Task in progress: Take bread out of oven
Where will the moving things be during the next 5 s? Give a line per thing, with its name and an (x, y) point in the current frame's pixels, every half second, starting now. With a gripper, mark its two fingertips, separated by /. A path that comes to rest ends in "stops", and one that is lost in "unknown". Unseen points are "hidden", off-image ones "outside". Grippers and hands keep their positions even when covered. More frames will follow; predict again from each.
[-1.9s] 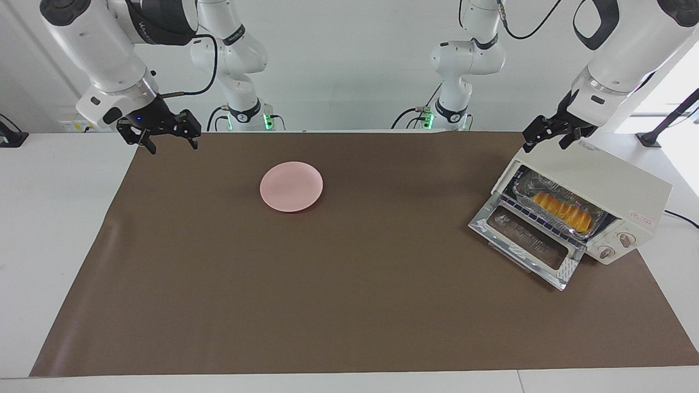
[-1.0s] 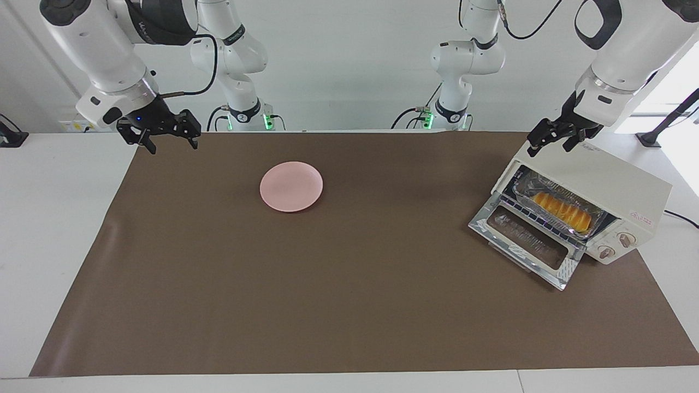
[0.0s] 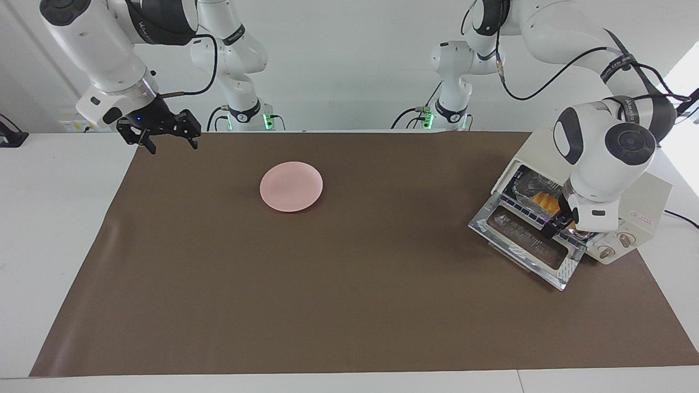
foil tray: (558, 205) (558, 205) (558, 205) (553, 210) (538, 225) (470, 231) (399, 229) (383, 229) stops
yellow ridged bread: (562, 211) (562, 211) (562, 211) (558, 216) (543, 233) (469, 240) (393, 237) (376, 236) stops
robot's left gripper: (551, 236)/(575, 215) (539, 235)/(560, 213) (532, 232)/(552, 210) (532, 230)/(544, 216) (537, 227)/(537, 226) (433, 239)/(434, 239) (367, 228)/(368, 228) (355, 226)/(363, 226) (412, 223)/(444, 215) (519, 182)/(551, 175) (517, 146)/(549, 141)
robot's right gripper: (156, 151)/(194, 146) (156, 151)/(194, 146) (156, 151)/(194, 146) (156, 151)/(194, 146) (156, 151)/(194, 146) (156, 151)/(194, 146) (155, 151)/(194, 146) (156, 151)/(194, 146) (168, 151)/(206, 148) (233, 162)/(270, 160) (309, 193)/(342, 195)

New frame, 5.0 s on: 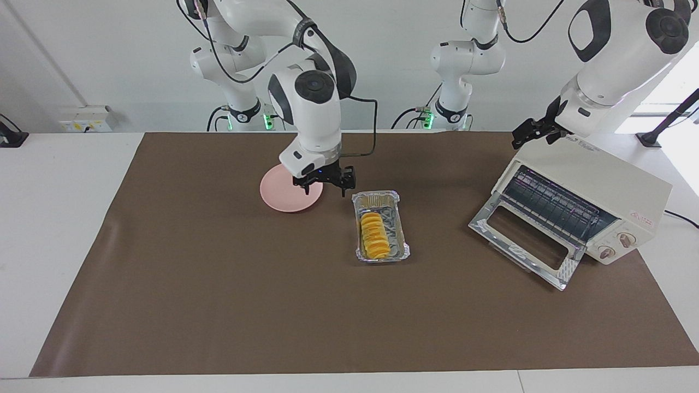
foil tray: (380, 227) (380, 227) (380, 227) (379, 229) (353, 233) (302, 247) (281, 255) stops
yellow ridged bread: (375, 235) (375, 235) (375, 235) (374, 237) (348, 241) (298, 255) (279, 264) stops
robot's right gripper: (307, 192)/(340, 194) (341, 229)/(372, 233) (346, 237)/(367, 239) (358, 240)/(359, 240) (336, 244)/(336, 244) (275, 254)/(276, 254) (258, 269)/(259, 269) (248, 264)/(267, 263) (246, 254)/(280, 251) (258, 256)/(291, 253) (261, 262)/(293, 259)

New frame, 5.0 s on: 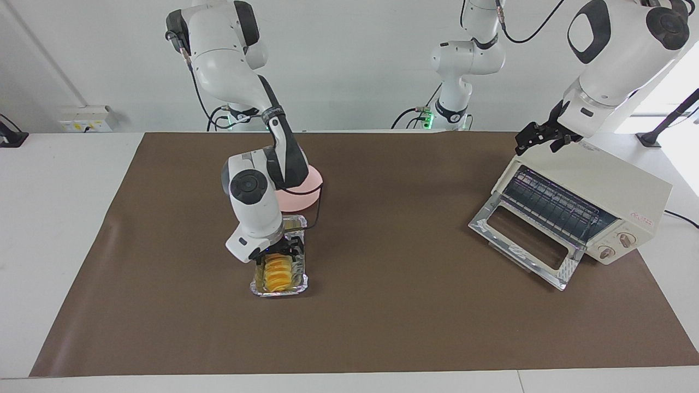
yellow ridged bread: (278, 265) (278, 269) (277, 269) (274, 244) (275, 212) (280, 177) (292, 180) (297, 187) stops
robot's right gripper: (261, 262)/(293, 259) (272, 265)/(284, 264) (275, 263)/(278, 263) (271, 248)/(274, 248) (273, 198)/(276, 198) (277, 167)/(280, 167) (291, 172)/(294, 172) (296, 182)/(299, 181) (290, 181)/(308, 180) (269, 171)/(300, 169) (202, 157)/(239, 151)

